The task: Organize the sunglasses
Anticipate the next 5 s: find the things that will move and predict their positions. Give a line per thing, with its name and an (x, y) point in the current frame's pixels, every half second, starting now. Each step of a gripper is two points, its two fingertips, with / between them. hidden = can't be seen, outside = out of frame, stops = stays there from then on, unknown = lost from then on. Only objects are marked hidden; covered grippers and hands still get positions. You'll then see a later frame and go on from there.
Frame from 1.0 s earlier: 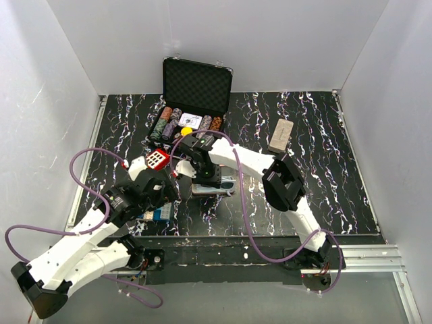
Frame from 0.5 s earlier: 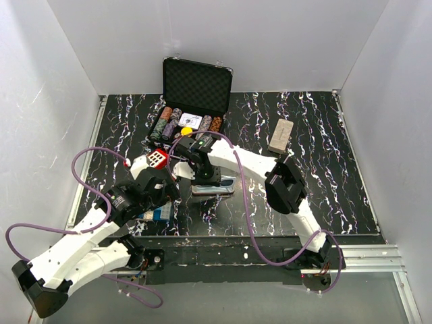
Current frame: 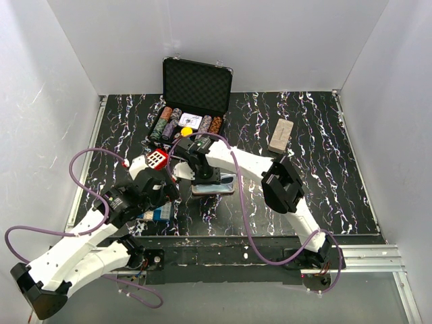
robot's left gripper: (154, 201)/(178, 190) (154, 202)/(177, 191) (155, 202)/(178, 192) (156, 202)/(179, 192) (157, 203)/(180, 193) (171, 207)/(192, 198) (187, 213)/(206, 203) (200, 210)/(205, 207) (202, 199)/(205, 198) (204, 196)/(206, 195) (204, 196)/(205, 195)
robot's right gripper: (218, 184)/(217, 181) (216, 189)/(215, 186) (215, 190)/(214, 186) (215, 191)/(213, 181) (212, 189)/(209, 172) (214, 180)/(221, 161) (210, 171)/(214, 159) (213, 170)/(216, 163) (212, 171)/(215, 167) (216, 177)/(219, 173) (210, 184)/(218, 175)

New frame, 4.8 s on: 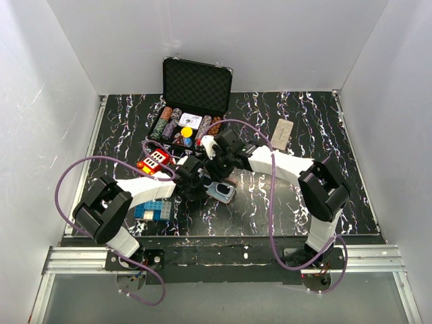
pink glasses case: (217, 185) (218, 187) (217, 186) (218, 187) (219, 187) (219, 188) (219, 188) (233, 186) (251, 184) (269, 182) (290, 173)
robot's left gripper: (204, 196)/(205, 195) (205, 195)/(206, 195) (205, 195)/(206, 194) (205, 194)/(206, 194) (208, 191)/(209, 191) (195, 193)/(206, 187) (155, 190)/(176, 175) (145, 200)/(167, 185) (144, 202)/(166, 186) stops
robot's right gripper: (211, 181)/(216, 174) (210, 185)/(218, 177) (207, 178)/(214, 174) (212, 176)/(216, 174) (211, 191)/(214, 190) (211, 191)/(223, 184) (214, 188)/(228, 178) (212, 196)/(226, 184) (218, 192)/(232, 183) (261, 183)/(278, 185) (288, 173)/(303, 180)

